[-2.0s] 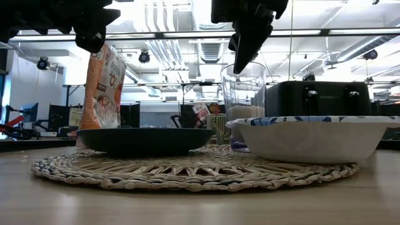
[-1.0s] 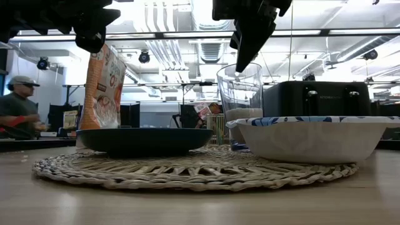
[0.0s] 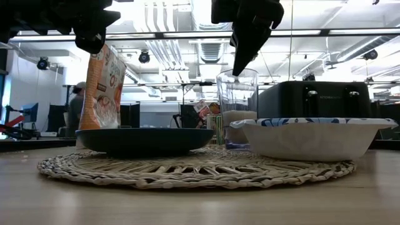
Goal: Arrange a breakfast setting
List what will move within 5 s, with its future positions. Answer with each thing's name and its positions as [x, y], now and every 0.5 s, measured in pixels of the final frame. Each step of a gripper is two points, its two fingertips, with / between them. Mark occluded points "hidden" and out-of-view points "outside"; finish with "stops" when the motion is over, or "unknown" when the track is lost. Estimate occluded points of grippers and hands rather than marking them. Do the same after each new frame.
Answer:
robot's left gripper: [118, 14]/[110, 4] [118, 14]/[111, 5] [119, 15]/[112, 6] [126, 41]/[126, 35] [116, 55]/[121, 52] [100, 76]/[105, 73] [83, 86]/[90, 85] [84, 88]/[91, 88] [92, 85]/[99, 85] [85, 94]/[99, 93] [88, 90]/[108, 93]
robot's right gripper: [233, 76]/[232, 77] [228, 56]/[227, 58] [247, 43]/[246, 45] [259, 38]/[258, 41] [277, 38]/[277, 41] [286, 59]/[285, 63] [288, 69]/[288, 72] stops

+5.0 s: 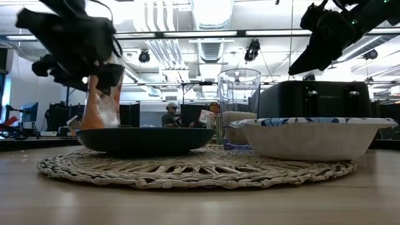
orange and white cereal bag: [103, 97] [105, 97] [106, 97] [107, 92] [108, 76] [120, 61] [117, 44] [119, 32] [121, 21] [121, 8] [133, 1]
robot's left gripper: [88, 90]/[108, 93] [94, 96]/[113, 99] [94, 105]/[107, 109] [100, 104]/[100, 105] [100, 84]/[100, 84] [106, 54]/[106, 54] [103, 30]/[103, 30] outside outside outside outside

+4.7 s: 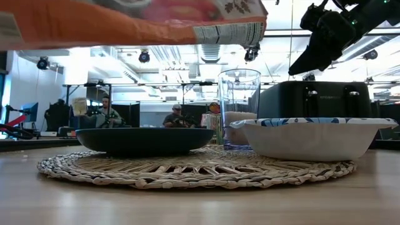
orange and white cereal bag: [122, 1] [141, 1] [181, 5] [223, 5] [250, 8] [257, 11] [253, 16] [260, 16] [268, 16] [265, 18] [264, 19]

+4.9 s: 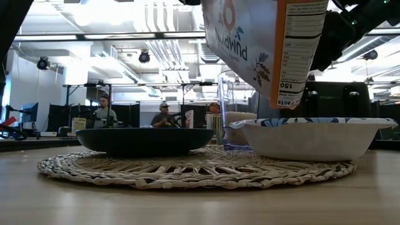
orange and white cereal bag: [264, 19] [264, 19] [265, 19] [265, 20] [258, 19] [227, 18] [191, 16] [154, 13] [107, 35] [91, 64] [92, 79]
robot's left gripper: outside outside outside outside outside outside outside outside outside [86, 31]/[86, 31] [83, 70]/[83, 70]

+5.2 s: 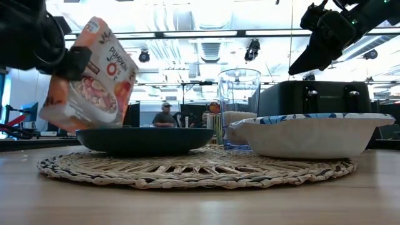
orange and white cereal bag: [91, 81] [86, 88] [80, 94] [76, 96] [80, 96] stops
robot's left gripper: [81, 78]/[81, 78] [77, 92]/[77, 92] [74, 99]/[74, 99] [62, 106]/[66, 107] [58, 108]/[72, 113] [54, 114]/[72, 122] [64, 109]/[81, 116] [106, 78]/[119, 78] [122, 65]/[132, 67] [124, 54]/[134, 58] [117, 41]/[125, 42]
robot's right gripper: [288, 69]/[288, 72] [288, 69]/[288, 72] [288, 69]/[288, 72] [288, 69]/[288, 72] [288, 69]/[288, 72] [288, 69]/[288, 72] [288, 69]/[288, 72] [288, 69]/[288, 72] [288, 69]/[288, 72] [287, 68]/[287, 70] [278, 49]/[277, 53]

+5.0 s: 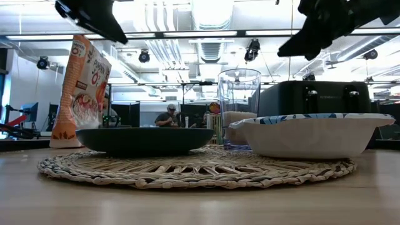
robot's left gripper: [117, 41]/[125, 42] [117, 35]/[122, 36] [119, 35]/[125, 36] [118, 35]/[125, 36] [116, 37]/[122, 40] [108, 40]/[112, 43] [105, 43]/[109, 46] [103, 44]/[107, 47] [104, 45]/[108, 47] [105, 44]/[109, 47] [106, 44]/[111, 45]
robot's right gripper: [278, 49]/[277, 53] [278, 48]/[277, 52] [277, 53]/[276, 57] [278, 49]/[279, 54] [277, 59]/[285, 63] [277, 75]/[286, 76] [272, 86]/[280, 87] [271, 96]/[278, 96] [274, 95]/[277, 95] [276, 84]/[278, 84] [272, 59]/[274, 60]

